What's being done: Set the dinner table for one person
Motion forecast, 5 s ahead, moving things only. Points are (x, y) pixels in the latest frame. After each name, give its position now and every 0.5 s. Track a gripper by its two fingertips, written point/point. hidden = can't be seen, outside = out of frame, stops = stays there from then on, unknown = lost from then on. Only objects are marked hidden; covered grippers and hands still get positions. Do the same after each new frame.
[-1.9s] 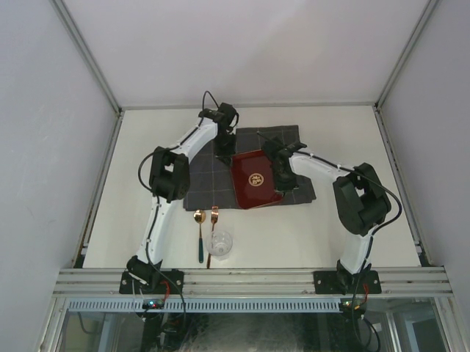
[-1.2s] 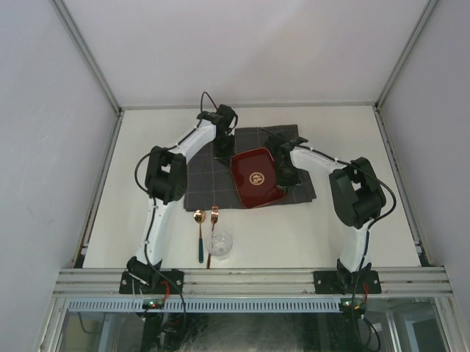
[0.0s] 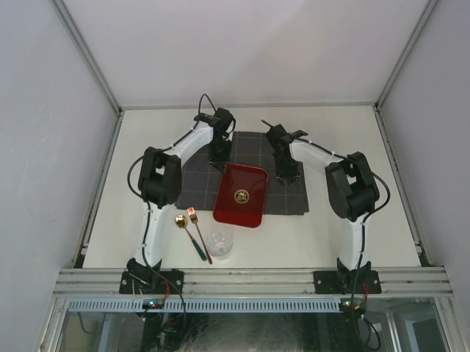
red rectangular tray: (241, 195) (242, 194) (253, 178) (256, 169) (255, 164) (253, 154) (246, 151) (254, 154) stops
dark grey checked placemat: (243, 172) (243, 172) (245, 164) stops
robot's left gripper: (224, 172)/(224, 172) (226, 171)/(226, 171) (229, 160)/(229, 160) (230, 151)/(230, 151) (225, 154)/(225, 154) (224, 151)/(224, 151) (218, 157)/(218, 157) (229, 164)/(230, 161) (229, 168)/(233, 155) (206, 147)/(221, 130) (198, 170)/(216, 157)
robot's right gripper: (283, 184)/(288, 183) (271, 182)/(276, 181) (271, 181)/(276, 181) (280, 180)/(284, 180) (284, 178)/(288, 178) (284, 178)/(289, 178) (284, 176)/(288, 176) (284, 176)/(288, 176) (283, 172)/(288, 172) (286, 168)/(305, 169) (285, 172)/(306, 174)

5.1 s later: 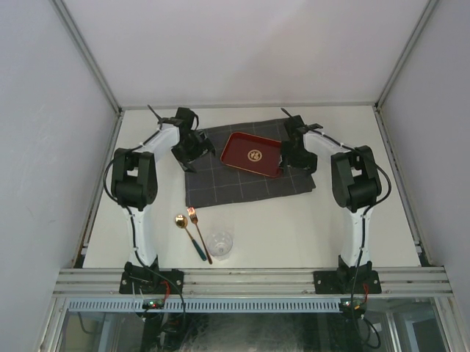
red rectangular tray: (254, 155) (254, 158) (256, 165) (258, 168) stops
dark grey checked placemat: (245, 162) (245, 165) (246, 171) (247, 174) (248, 174) (250, 175) stops
robot's left gripper: (197, 171)/(215, 158) (196, 171)/(214, 158) (195, 172)/(213, 159) (196, 173)/(214, 160) (198, 179)/(216, 166) (201, 182)/(218, 169) (201, 185)/(219, 172) (196, 188)/(215, 176) (198, 155)/(218, 145) (200, 153)/(220, 148) (197, 155)/(215, 153)
robot's right gripper: (285, 173)/(306, 175) (285, 178)/(306, 180) (284, 190)/(307, 193) (287, 193)/(309, 197) (292, 191)/(314, 196) (295, 190)/(318, 194) (296, 189)/(319, 192) (297, 182)/(322, 184) (289, 168)/(315, 172) (280, 173)/(305, 178) (276, 179)/(298, 185)

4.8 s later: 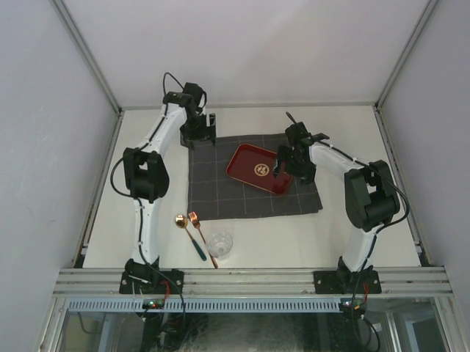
red rectangular tray: (261, 169) (261, 169) (261, 169) (261, 169) (261, 169) (260, 169) (259, 169) (255, 163) (253, 171) stops
robot's left gripper: (195, 150)/(215, 147) (207, 159)/(226, 159) (217, 166)/(234, 167) (217, 168)/(229, 169) (221, 168)/(226, 169) (226, 172)/(227, 173) (226, 174)/(226, 174) (222, 175)/(222, 175) (222, 187)/(222, 187) stops
robot's right gripper: (276, 177)/(300, 183) (276, 179)/(298, 184) (277, 182)/(296, 187) (278, 183)/(293, 187) (279, 184)/(291, 187) (281, 185)/(289, 187) (285, 185)/(286, 185) (284, 174)/(284, 175) (283, 179)/(284, 179) stops

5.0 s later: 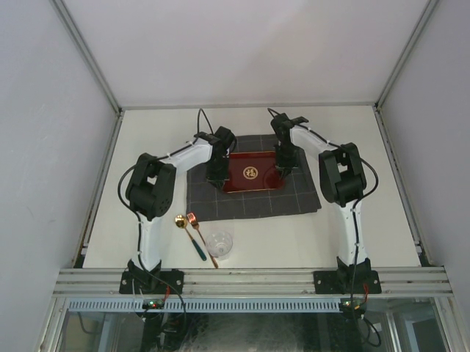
robot's left gripper: (221, 189)/(221, 189) (218, 190)/(218, 190) (217, 190)/(217, 190) (214, 195)/(219, 195) (215, 194)/(217, 194) (214, 193)/(216, 193) (214, 190)/(216, 190) (214, 187)/(215, 187) (214, 187)/(215, 187) (214, 189)/(215, 189) (210, 190)/(223, 190)
robot's right gripper: (281, 178)/(282, 178) (278, 178)/(278, 178) (277, 178)/(277, 178) (274, 177)/(275, 177) (275, 178)/(276, 178) (275, 180)/(276, 180) (276, 181)/(276, 181) (276, 181)/(276, 181) (276, 182)/(277, 182) (276, 183)/(277, 183) (272, 183)/(277, 183)

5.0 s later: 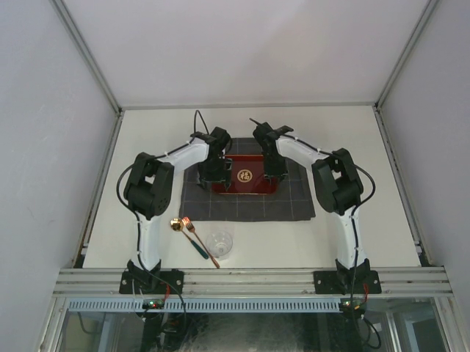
robot's left gripper: (207, 190)/(226, 190) (205, 188)/(228, 188) (194, 165)/(217, 162) (184, 166)/(207, 163) (182, 166)/(204, 162) (194, 160)/(194, 160) (196, 167)/(196, 167) (198, 171)/(198, 171) (201, 169)/(201, 169) (205, 167)/(205, 167) (208, 168)/(208, 168)
robot's right gripper: (271, 183)/(277, 183) (262, 179)/(281, 178) (277, 167)/(301, 168) (287, 167)/(311, 170) (287, 167)/(308, 169) (295, 167)/(296, 167) (292, 170)/(293, 170) (293, 169)/(293, 169) (294, 169)/(295, 169) (299, 165)/(300, 165) (302, 163)/(302, 163)

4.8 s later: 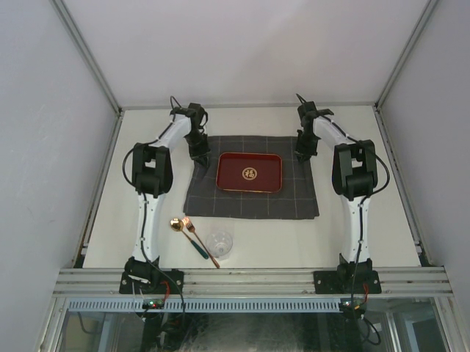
robot's left gripper: (208, 168)/(208, 168) (207, 169)/(207, 169) (204, 170)/(204, 170) (199, 164)/(199, 164) (199, 164)/(202, 163) (186, 163)/(205, 154) (181, 160)/(202, 152) (173, 168)/(195, 161) (171, 176)/(192, 170) (164, 182)/(186, 177) (160, 182)/(183, 177)
robot's right gripper: (301, 162)/(302, 162) (302, 162)/(303, 162) (303, 159)/(303, 159) (303, 159)/(303, 160) (303, 160)/(303, 160) (290, 155)/(313, 159) (277, 159)/(302, 160) (262, 190)/(289, 187) (236, 215)/(261, 208) (229, 239)/(253, 228) (232, 235)/(257, 224)

